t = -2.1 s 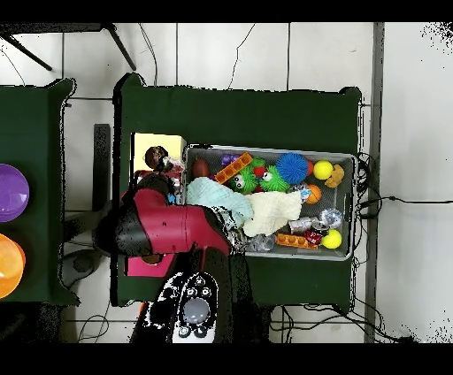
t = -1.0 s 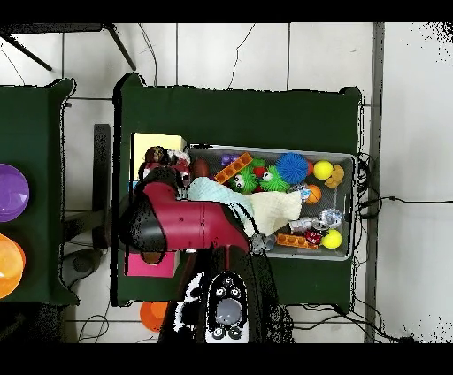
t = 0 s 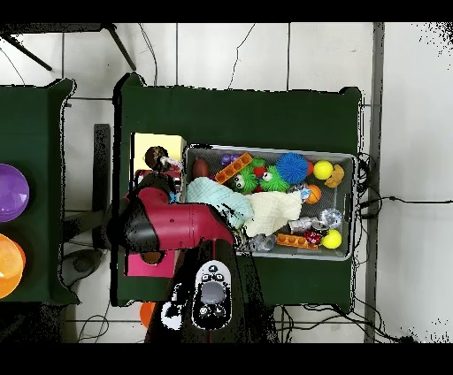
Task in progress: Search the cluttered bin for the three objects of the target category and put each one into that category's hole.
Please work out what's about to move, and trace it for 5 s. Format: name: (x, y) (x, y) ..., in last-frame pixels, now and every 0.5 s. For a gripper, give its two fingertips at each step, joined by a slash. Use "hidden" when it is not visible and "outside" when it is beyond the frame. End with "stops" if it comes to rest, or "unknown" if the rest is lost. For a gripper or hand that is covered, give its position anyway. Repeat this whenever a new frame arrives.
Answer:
crumpled colorful paper wrapper: (170, 166) (165, 163) (157, 162) (155, 162) (154, 161) (149, 160) (149, 160) (149, 160) (151, 158) stops
gripper: (167, 162)/(167, 162) (162, 159)/(162, 159) (155, 158)/(155, 158) (152, 160)/(152, 160) (151, 159)/(151, 159) (146, 157)/(146, 157) (146, 156)/(146, 156) (142, 156)/(150, 156) (138, 156)/(153, 156) (143, 159)/(158, 159) (151, 170)/(166, 170)

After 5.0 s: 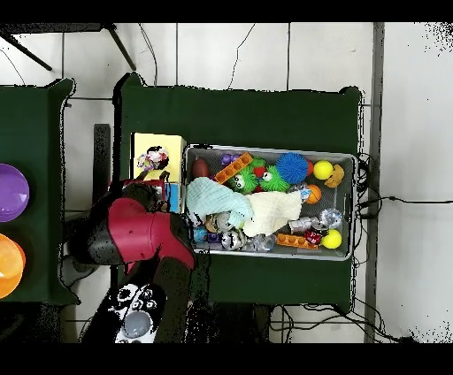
gripper: (151, 170)/(166, 170) (152, 162)/(167, 162) (156, 156)/(171, 156) (166, 152)/(182, 153) (176, 149)/(176, 149) (164, 146)/(164, 146) (161, 146)/(161, 146) (162, 148)/(162, 148) (161, 148)/(161, 148) (155, 145)/(155, 145) (147, 143)/(147, 143)

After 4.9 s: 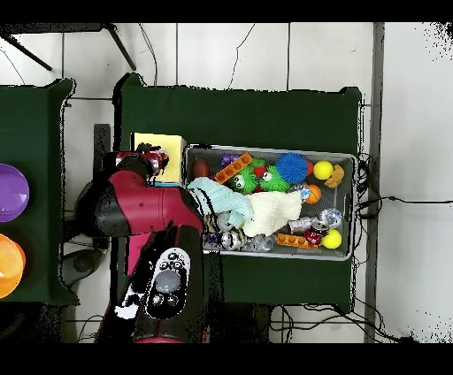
gripper: (148, 142)/(148, 142) (147, 143)/(147, 143) (148, 146)/(148, 146) (148, 147)/(148, 147) (148, 147)/(148, 147) (150, 151)/(150, 151) (150, 151)/(150, 151) (150, 151)/(150, 151) (150, 151)/(150, 151) (150, 152)/(150, 152) (151, 156)/(151, 156)

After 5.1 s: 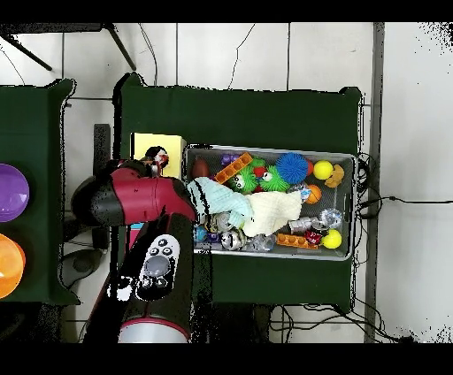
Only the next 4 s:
gripper: (151, 156)/(151, 156) (152, 156)/(152, 156) (152, 155)/(152, 155) (162, 158)/(162, 158) (164, 159)/(164, 159) (163, 161)/(163, 161) (155, 160)/(155, 160) (145, 161)/(145, 161) (146, 170)/(146, 170)

